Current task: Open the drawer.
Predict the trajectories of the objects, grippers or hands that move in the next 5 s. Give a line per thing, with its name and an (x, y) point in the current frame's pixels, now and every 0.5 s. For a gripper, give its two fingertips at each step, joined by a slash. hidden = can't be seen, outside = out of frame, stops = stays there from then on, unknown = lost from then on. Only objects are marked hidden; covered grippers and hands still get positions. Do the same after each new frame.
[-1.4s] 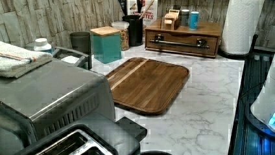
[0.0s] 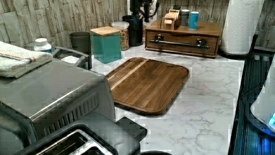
wooden drawer with metal handle: (182, 41) (182, 41) (182, 41) (182, 41) (182, 41) (182, 41) (182, 41) (182, 41) (181, 42) (181, 44) (179, 48)
robot gripper: (135, 20)/(140, 14) (148, 34)/(152, 26) (155, 39)/(159, 30) (158, 38)/(162, 29) (163, 42)/(168, 32) (166, 46)/(170, 37) (169, 58)/(174, 47) (174, 61)/(178, 49) (171, 60)/(176, 49) (171, 62)/(175, 51) (168, 67)/(173, 54)

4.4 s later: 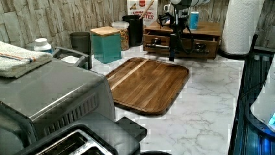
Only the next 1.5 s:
wooden drawer with metal handle: (181, 43) (179, 47) (178, 50) (177, 53)
robot gripper: (171, 61)/(176, 50) (168, 66)/(173, 54) (165, 69)/(170, 57) (163, 72)/(168, 60)

